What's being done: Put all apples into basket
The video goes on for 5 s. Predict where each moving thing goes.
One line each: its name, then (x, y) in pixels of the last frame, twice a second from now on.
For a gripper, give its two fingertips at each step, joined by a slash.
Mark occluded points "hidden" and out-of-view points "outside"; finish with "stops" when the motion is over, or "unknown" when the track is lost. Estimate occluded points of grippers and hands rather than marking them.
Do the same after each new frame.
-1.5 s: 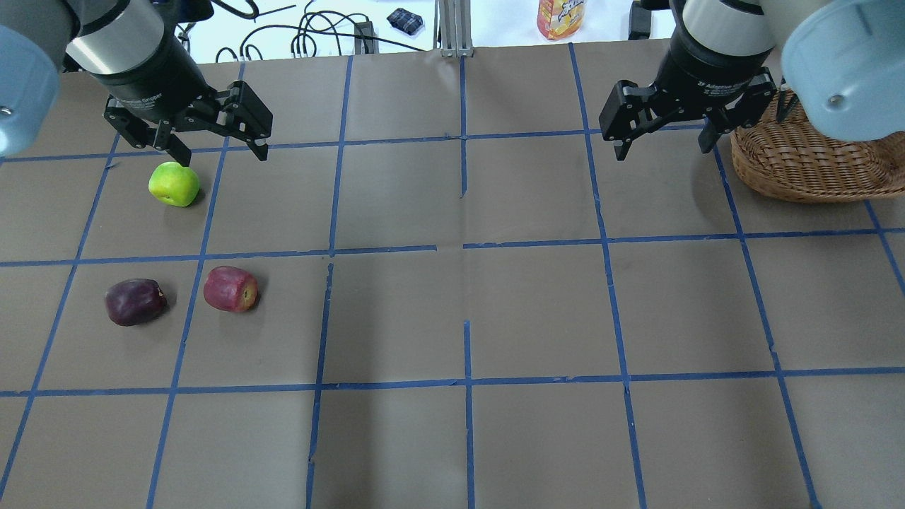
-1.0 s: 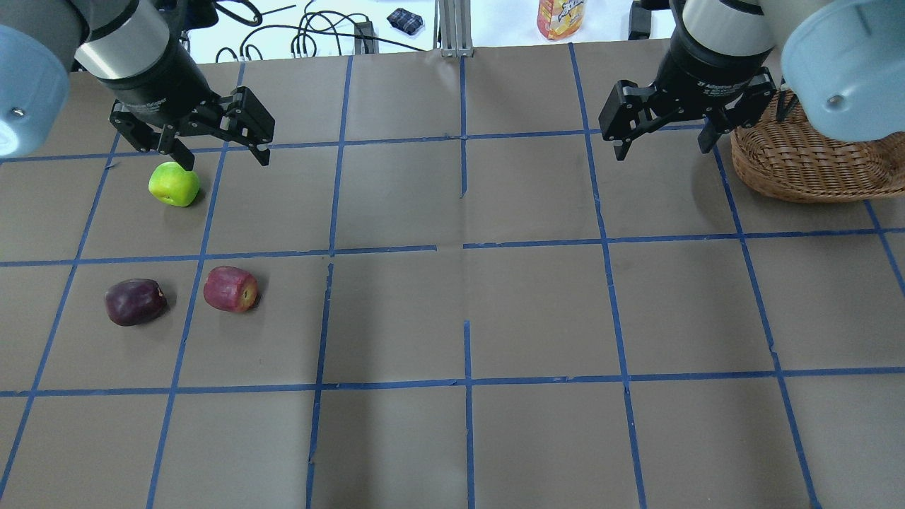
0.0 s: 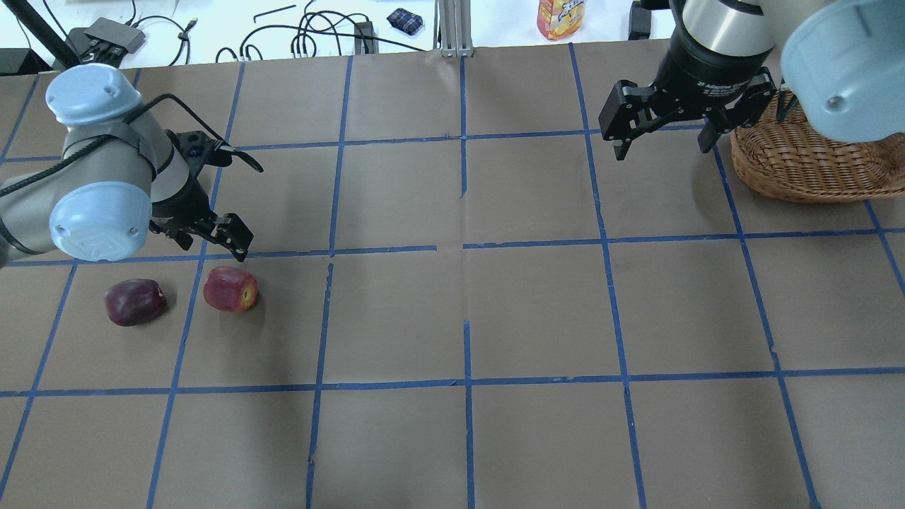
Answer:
red apple: (231, 288) (229, 288) (227, 288) (272, 283) (366, 273) (460, 262) (508, 256) (499, 256) (502, 255) stops
robot's left gripper: (192, 246)/(242, 256) (199, 273)/(244, 279) (208, 288)/(251, 293) (249, 269)/(284, 272) (396, 232)/(433, 226) (477, 250)/(515, 242) (431, 237)/(481, 229) (249, 224)/(302, 232) (115, 249)/(165, 261) (91, 286)/(128, 306) (95, 291)/(124, 316)
robot's right gripper: (620, 154)/(697, 147) (620, 154)/(697, 148) (620, 154)/(697, 148) (621, 155)/(698, 148) (620, 155)/(698, 148) (621, 155)/(697, 148) (620, 155)/(697, 148) (619, 156)/(696, 149) (597, 172)/(669, 166) (515, 203)/(573, 194) (488, 232)/(538, 221)

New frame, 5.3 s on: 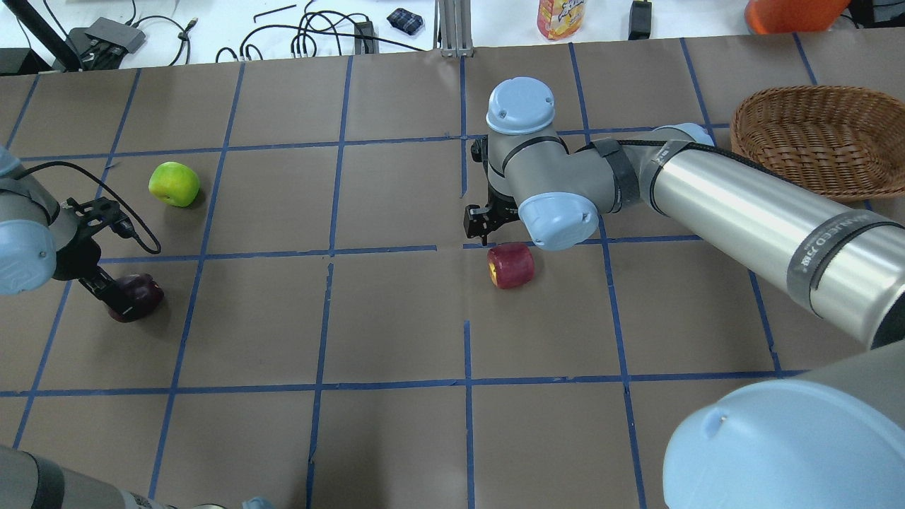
red apple: (511, 266) (514, 271) (515, 280) (517, 288) (533, 270) (594, 215) (713, 151) (804, 130) (830, 127) (865, 128) (884, 123)
dark purple apple: (133, 297) (133, 292) (156, 273) (190, 255) (256, 255) (341, 257) (453, 259) (493, 266) stops
robot's left gripper: (106, 289)/(134, 315) (118, 285)/(145, 308) (118, 268)/(143, 288) (181, 248)/(213, 266) (236, 252)/(273, 263) (323, 254)/(364, 254) (437, 264)/(478, 257) (468, 269)/(515, 263) (397, 228)/(445, 226) (221, 204)/(266, 207) (139, 164)/(183, 181)
robot's right gripper: (486, 243)/(534, 232) (489, 255)/(537, 245) (489, 276)/(537, 266) (483, 293)/(531, 280) (502, 285)/(539, 275) (566, 206)/(605, 203) (686, 150)/(725, 151) (779, 127)/(819, 126) (803, 122)/(842, 119) (841, 127)/(879, 122) (864, 116)/(902, 110)

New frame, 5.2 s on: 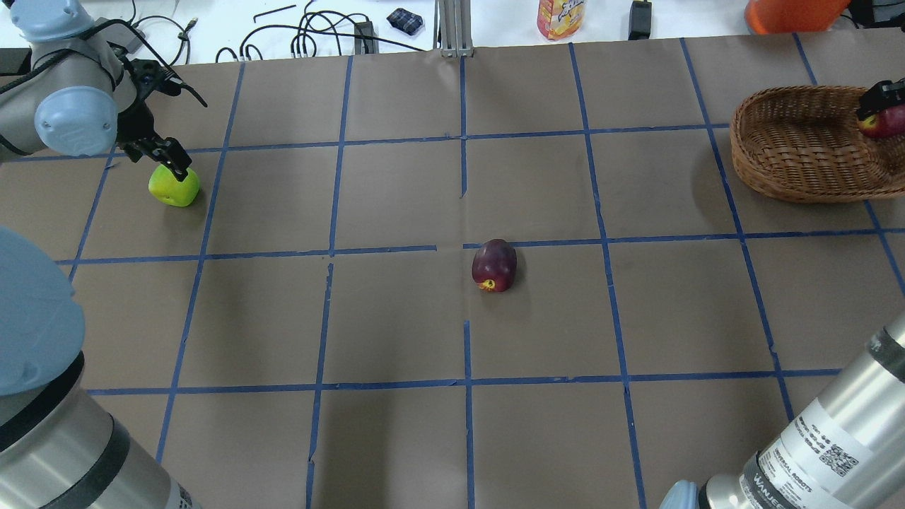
red apple: (888, 120) (878, 123) (859, 121) stops
green apple: (174, 184) (173, 184) (170, 179) (180, 168) (217, 163) (241, 172) (263, 180) (275, 185) (286, 180) (305, 179) (333, 185)
robot's left gripper: (139, 160)/(182, 178) (151, 171)/(190, 186) (156, 184)/(192, 194) (157, 165)/(192, 173) (202, 168)/(240, 172) (224, 181)/(264, 181) (247, 186)/(289, 185) (259, 191)/(300, 190) (267, 186)/(308, 186) (290, 183)/(330, 182) (320, 189)/(363, 187)
robot's right gripper: (864, 114)/(903, 108) (861, 118)/(900, 111) (859, 114)/outside (844, 105)/(892, 97) (747, 97)/(792, 88) (637, 112)/(688, 112) (534, 161)/(590, 166) (476, 215)/(531, 217) (467, 255)/(518, 256) (480, 274)/(530, 273) (484, 263)/(525, 262)

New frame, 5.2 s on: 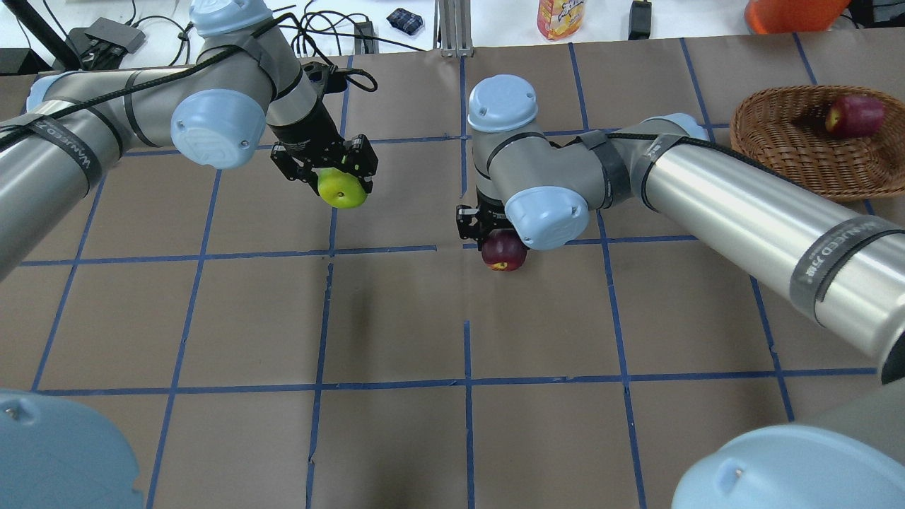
dark purple apple: (503, 246) (595, 180) (681, 157) (767, 138) (816, 127) (807, 125) (800, 124) (799, 123) hidden (799, 123) (799, 123)
green apple: (342, 187) (382, 197) (425, 215) (469, 234) (496, 246) stops
robot's left gripper: (325, 192)/(369, 189) (361, 204)/(405, 199) (438, 231)/(483, 225) (476, 249)/(521, 243) (441, 206)/(490, 191) (331, 171)/(387, 157) (225, 159)/(292, 159) (207, 154)/(277, 154) (203, 149)/(275, 147) (200, 146)/(273, 143) (192, 145)/(266, 141)
robot's right gripper: (485, 246)/(527, 245) (563, 182)/(606, 178) (712, 154)/(755, 146) (794, 133)/(834, 120) (803, 133)/(840, 119) (799, 131)/(842, 115) (786, 122)/(830, 105) (694, 123)/(741, 106) (561, 167)/(612, 156) (489, 202)/(542, 196) (473, 232)/(524, 229)

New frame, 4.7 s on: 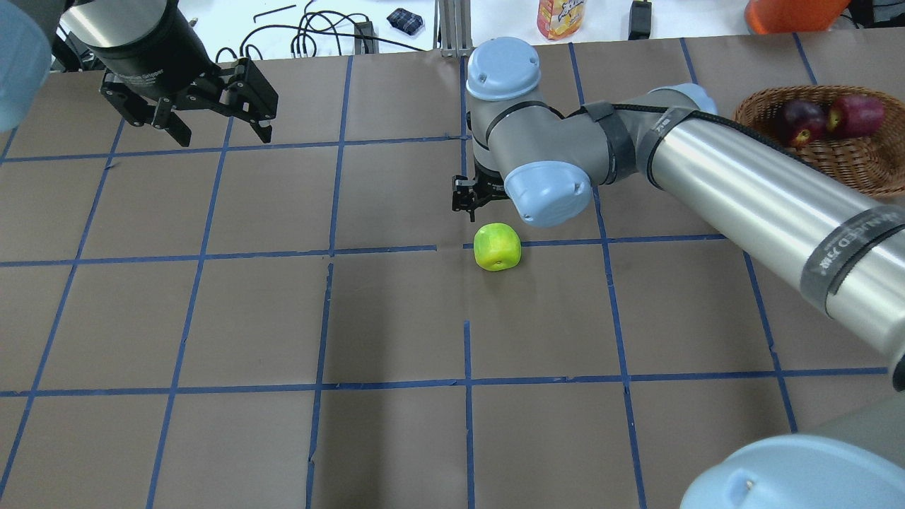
green apple: (496, 246) (496, 247) (497, 248) (498, 249) (557, 206) (639, 166) (744, 139) (776, 125) (779, 124) (776, 126) (771, 129)
robot's right gripper: (476, 217)/(529, 214) (473, 243)/(524, 241) (471, 244)/(521, 242) (475, 250)/(525, 247) (499, 220)/(544, 218) (610, 164)/(657, 163) (719, 145)/(765, 134) (760, 127)/(801, 112) (755, 128)/(794, 114) (755, 132)/(793, 119) (762, 133)/(805, 116)

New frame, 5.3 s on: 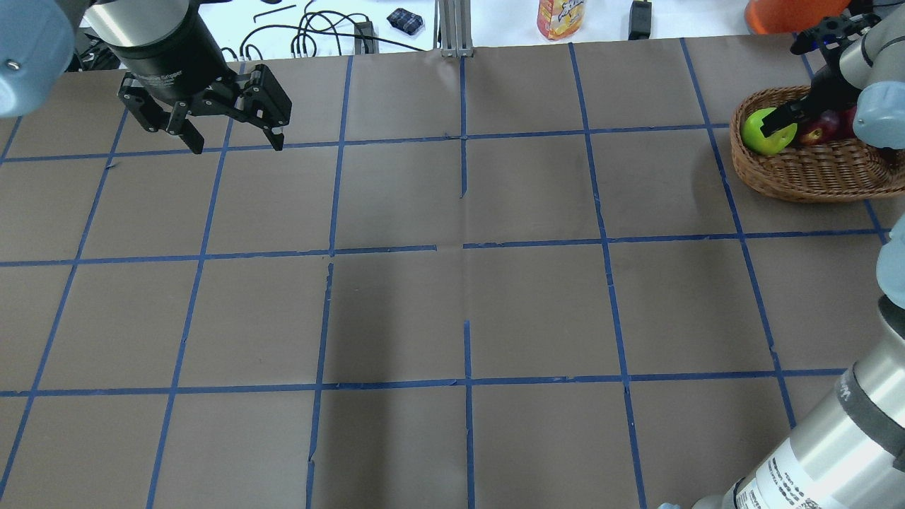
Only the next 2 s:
robot's right gripper: (767, 130)/(811, 113) (781, 122)/(828, 106) (757, 128)/(814, 121) (678, 136)/(748, 136) (626, 147)/(701, 150)

